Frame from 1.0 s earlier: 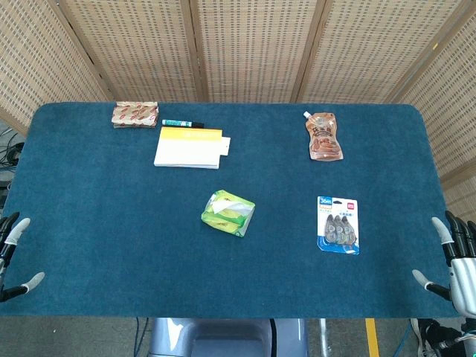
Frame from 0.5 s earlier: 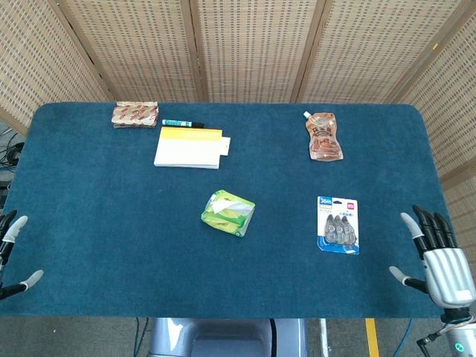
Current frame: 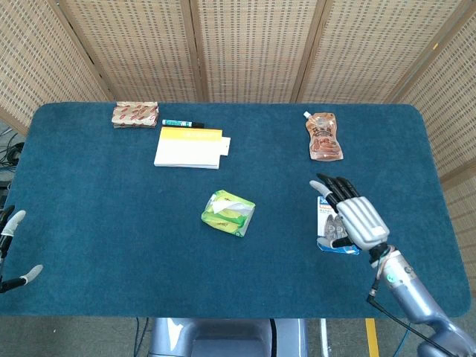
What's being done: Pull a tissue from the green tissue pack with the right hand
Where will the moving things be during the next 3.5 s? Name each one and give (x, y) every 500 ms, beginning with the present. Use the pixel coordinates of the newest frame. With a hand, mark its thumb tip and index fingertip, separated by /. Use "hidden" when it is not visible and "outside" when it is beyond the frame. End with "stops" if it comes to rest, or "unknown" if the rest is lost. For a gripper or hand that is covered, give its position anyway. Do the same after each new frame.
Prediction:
white tissue: (228, 207) (228, 207) (229, 207) (231, 195) (268, 144) (284, 162) (287, 184) (288, 189)
left robot hand: (42, 266)/(25, 212) (36, 260)/(15, 205) (33, 260)/(11, 204) (34, 261)/(13, 205) (35, 263)/(14, 207) (39, 263)/(19, 208) (41, 263)/(22, 208) (43, 265)/(26, 210)
right robot hand: (318, 239)/(311, 182) (258, 230)/(247, 178) (238, 216)/(236, 199) (240, 205)/(238, 189) (283, 151)/(298, 129) (301, 164)/(315, 150) (303, 192)/(318, 153) (339, 209)/(347, 158)

